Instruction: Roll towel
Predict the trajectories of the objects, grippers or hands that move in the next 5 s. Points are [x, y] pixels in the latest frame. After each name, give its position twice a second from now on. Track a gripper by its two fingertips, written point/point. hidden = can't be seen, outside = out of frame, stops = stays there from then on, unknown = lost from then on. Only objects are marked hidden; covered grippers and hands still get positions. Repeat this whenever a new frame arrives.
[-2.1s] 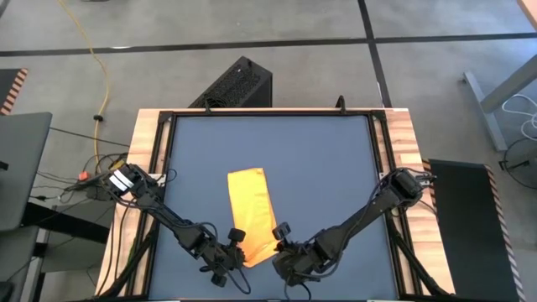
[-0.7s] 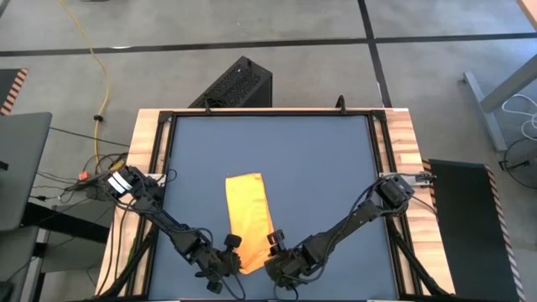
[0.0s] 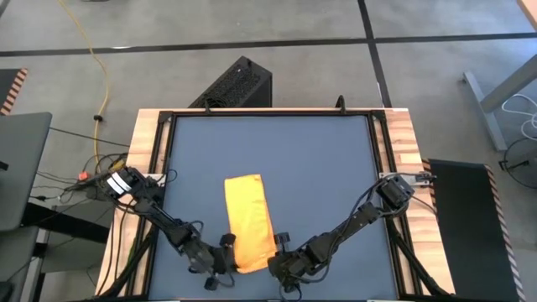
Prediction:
robot's left gripper: [239, 273]/[239, 273] [238, 266]/[238, 266] [235, 272]/[235, 272] [235, 271]/[235, 271] [235, 271]/[235, 271] [235, 271]/[235, 271] [235, 271]/[235, 271] [237, 269]/[237, 269] [234, 268]/[234, 268] [229, 271]/[229, 271] [227, 274]/[227, 274]
robot's right gripper: [273, 264]/[272, 261] [274, 266]/[274, 266] [269, 273]/[269, 271] [272, 273]/[269, 264] [277, 271]/[273, 261] [272, 270]/[269, 261] [274, 272]/[271, 263] [274, 272]/[271, 263] [275, 268]/[275, 267] [273, 276]/[273, 276] [273, 281]/[273, 281]

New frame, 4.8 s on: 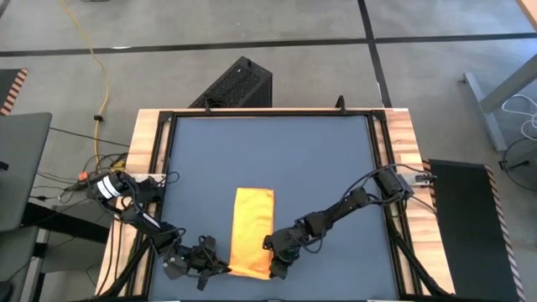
robot's left gripper: [228, 272]/[228, 272] [226, 276]/[226, 276] [230, 271]/[230, 271] [233, 266]/[233, 266] [230, 252]/[231, 253] [239, 258]/[239, 258] [240, 262]/[236, 268] [241, 265]/[234, 275] [241, 264]/[239, 267] [236, 269]/[236, 269] [234, 273]/[234, 273]
robot's right gripper: [272, 280]/[272, 280] [271, 273]/[272, 273] [273, 268]/[273, 267] [277, 262]/[277, 262] [277, 260]/[277, 260] [276, 260]/[277, 260] [276, 259]/[276, 259] [276, 259]/[276, 259] [273, 258]/[275, 256] [287, 245]/[290, 242] [279, 278]/[277, 272]

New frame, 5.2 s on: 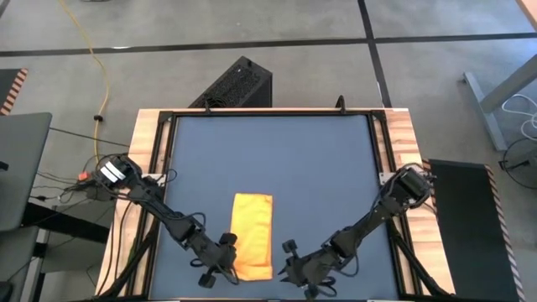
robot's left gripper: [234, 273]/[234, 273] [232, 273]/[232, 273] [230, 272]/[230, 272] [230, 270]/[230, 270] [230, 271]/[230, 271] [229, 275]/[229, 275] [226, 275]/[226, 275] [224, 274]/[224, 274] [223, 266]/[223, 270] [237, 247]/[237, 249] [245, 259]/[245, 259]
robot's right gripper: [279, 280]/[277, 274] [270, 284]/[265, 272] [268, 279]/[263, 269] [262, 278]/[258, 268] [263, 269]/[263, 268] [262, 273]/[262, 273] [265, 267]/[265, 267] [269, 262]/[269, 262] [271, 256]/[271, 256] [270, 251]/[270, 251] [269, 250]/[269, 250]

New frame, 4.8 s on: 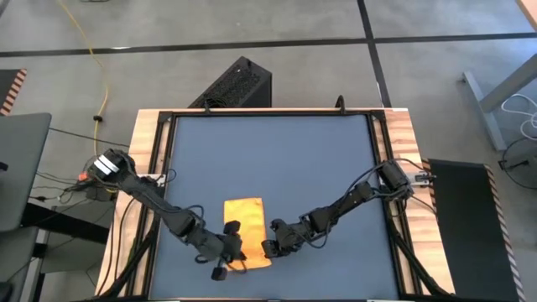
robot's right gripper: [269, 250]/[269, 250] [268, 249]/[269, 248] [271, 238]/[273, 237] [270, 267]/[269, 263] [270, 263]/[267, 257] [271, 267]/[264, 257] [266, 263]/[261, 256] [265, 259]/[265, 259] [261, 265]/[261, 265] [260, 263]/[260, 263] [261, 259]/[261, 259]

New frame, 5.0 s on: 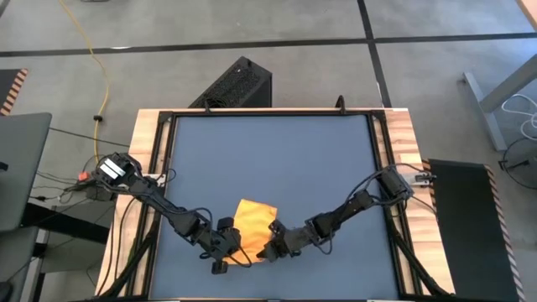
yellow-orange towel: [250, 233] [250, 230] [252, 226] [252, 226] [252, 226] [252, 226] [253, 226] [253, 226] [254, 225] stops
robot's left gripper: [239, 252]/[239, 252] [239, 251]/[239, 251] [245, 238]/[245, 238] [247, 252]/[247, 252] [249, 248]/[249, 248] [250, 245]/[250, 245] [248, 245]/[248, 245] [248, 245]/[248, 245] [248, 246]/[248, 246] [251, 241]/[251, 241] [252, 237]/[252, 237]
robot's right gripper: [261, 259]/[261, 259] [267, 254]/[267, 254] [270, 247]/[271, 247] [270, 244]/[270, 244] [270, 244]/[271, 244] [269, 245]/[271, 244] [268, 246]/[270, 246] [273, 243]/[278, 240] [272, 263]/[271, 254] [267, 260]/[265, 252] [267, 250]/[264, 243]

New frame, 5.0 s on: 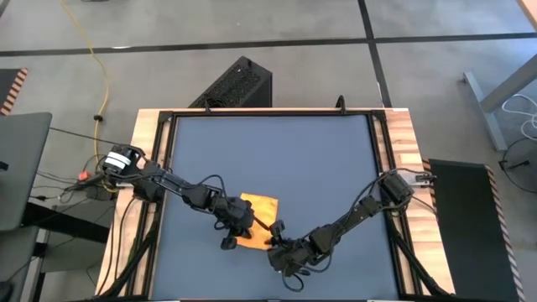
yellow-orange towel: [256, 221] [254, 218] [257, 221] [262, 227] [265, 230] [267, 228] [268, 227] [269, 226] [273, 229] [278, 225] [278, 225]
robot's left gripper: [252, 237]/[252, 237] [256, 236]/[256, 236] [256, 234]/[256, 234] [240, 229]/[240, 229] [239, 229]/[239, 229] [240, 227]/[240, 227] [259, 230]/[259, 230] [261, 225]/[261, 225] [265, 226]/[265, 226] [270, 219]/[270, 219] [271, 215]/[271, 215]
robot's right gripper: [267, 250]/[264, 243] [263, 240]/[263, 237] [262, 244]/[262, 244] [260, 252]/[260, 251] [266, 253]/[266, 253] [269, 250]/[269, 250] [273, 248]/[273, 248] [276, 246]/[276, 246] [274, 246]/[276, 246] [291, 237]/[295, 235] [280, 241]/[283, 237]

